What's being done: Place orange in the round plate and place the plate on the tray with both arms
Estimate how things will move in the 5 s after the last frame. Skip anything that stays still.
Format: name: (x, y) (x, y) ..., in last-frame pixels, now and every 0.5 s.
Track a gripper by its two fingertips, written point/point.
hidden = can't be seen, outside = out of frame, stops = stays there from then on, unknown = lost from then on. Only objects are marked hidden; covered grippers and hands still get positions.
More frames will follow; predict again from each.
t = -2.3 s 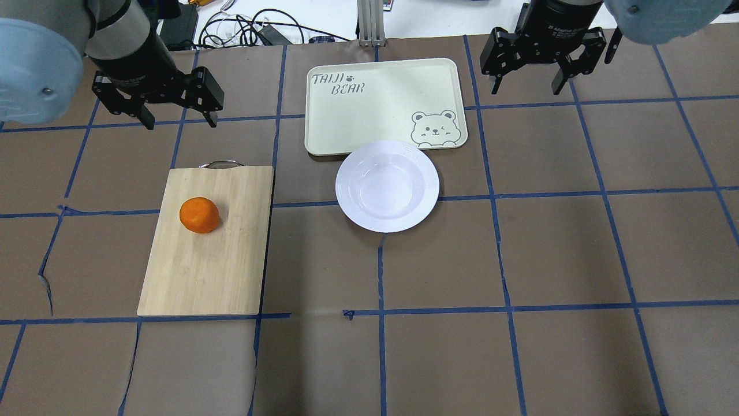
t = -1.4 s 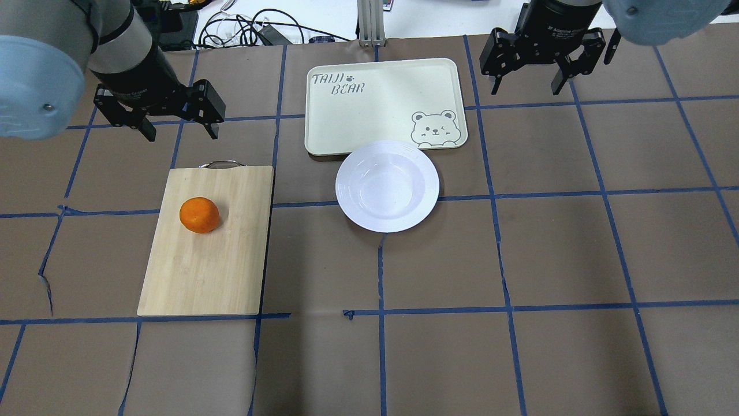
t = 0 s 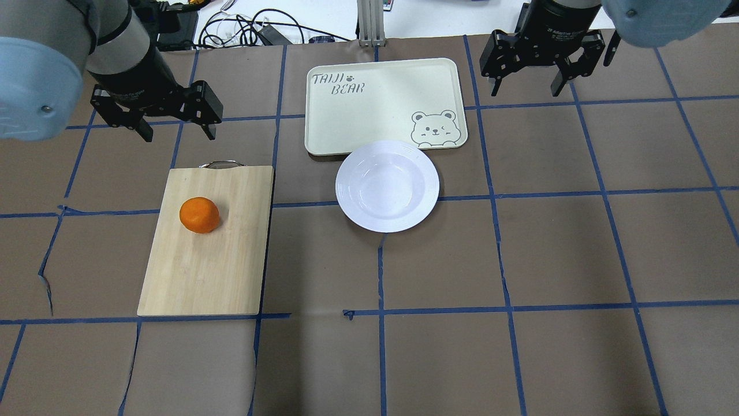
orange: (200, 215) (200, 215) (200, 215) (200, 215) (200, 215) (200, 215) (200, 215) (200, 215) (202, 210) (209, 192) (228, 173)
robot's left gripper: (153, 137)/(211, 135) (155, 137)/(212, 134) (154, 135)/(213, 132) (126, 143)/(184, 136) (111, 175)/(163, 162) (143, 185)/(187, 172) (173, 200)/(213, 186) (180, 213)/(219, 199) (183, 216)/(221, 202) (190, 211)/(219, 200) (218, 173)/(246, 159)

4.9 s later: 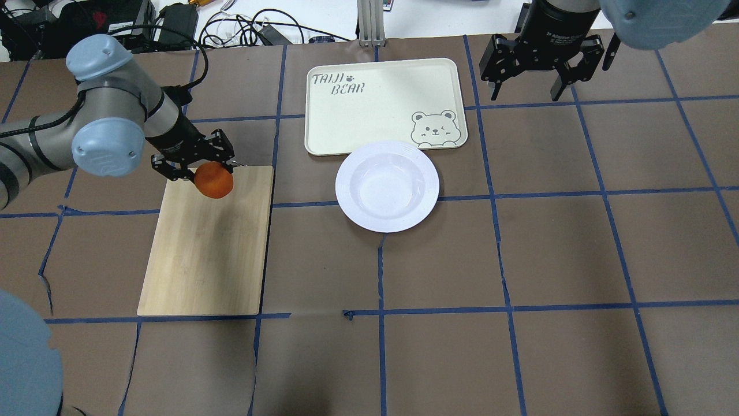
orange: (214, 179) (267, 159) (341, 164) (377, 180) (387, 188) stops
robot's left gripper: (202, 183)/(231, 170) (269, 161)/(295, 143) (333, 169)/(358, 150) (367, 187)/(391, 167) (373, 192)/(399, 171) (356, 167)/(391, 142) (267, 136)/(307, 119) (174, 129)/(223, 113) (158, 125)/(211, 111) (160, 131)/(215, 121) (154, 137)/(210, 129)
robot's right gripper: (495, 96)/(551, 96) (495, 95)/(551, 96) (496, 95)/(551, 96) (500, 95)/(556, 95) (502, 93)/(558, 95) (486, 96)/(538, 101) (454, 112)/(498, 122) (427, 155)/(464, 167) (412, 178)/(444, 192) (409, 177)/(438, 192) (407, 177)/(432, 191)

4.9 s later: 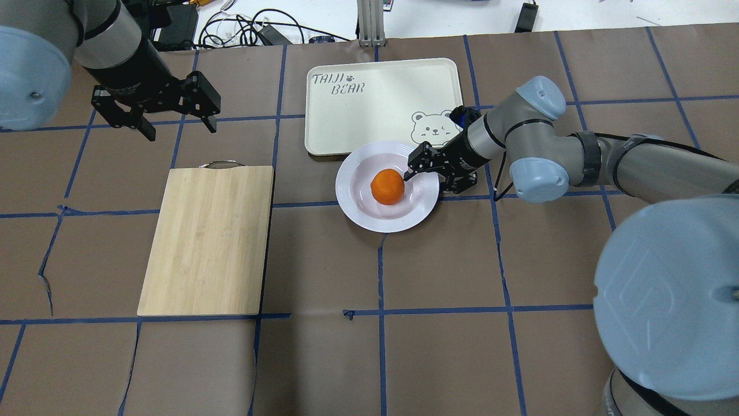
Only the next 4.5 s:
orange: (387, 187) (386, 187) (382, 183) (377, 148) (372, 113) stops
white round plate: (387, 186) (386, 186) (383, 183) (383, 147) (382, 112) (384, 102) stops
robot's left gripper: (156, 136)/(212, 128) (152, 138)/(209, 130) (150, 139)/(208, 131) (149, 139)/(207, 131) (149, 140)/(207, 132) (153, 146)/(210, 141) (153, 146)/(210, 143) (153, 145)/(210, 142) (144, 135)/(202, 136) (141, 134)/(199, 136)
robot's right gripper: (407, 176)/(433, 191) (408, 180)/(426, 191) (413, 183)/(419, 187) (414, 163)/(417, 165) (413, 125)/(416, 127) (411, 110)/(414, 113) (412, 111)/(421, 117) (424, 79)/(456, 94) (468, 68)/(514, 73) (500, 104)/(553, 100)

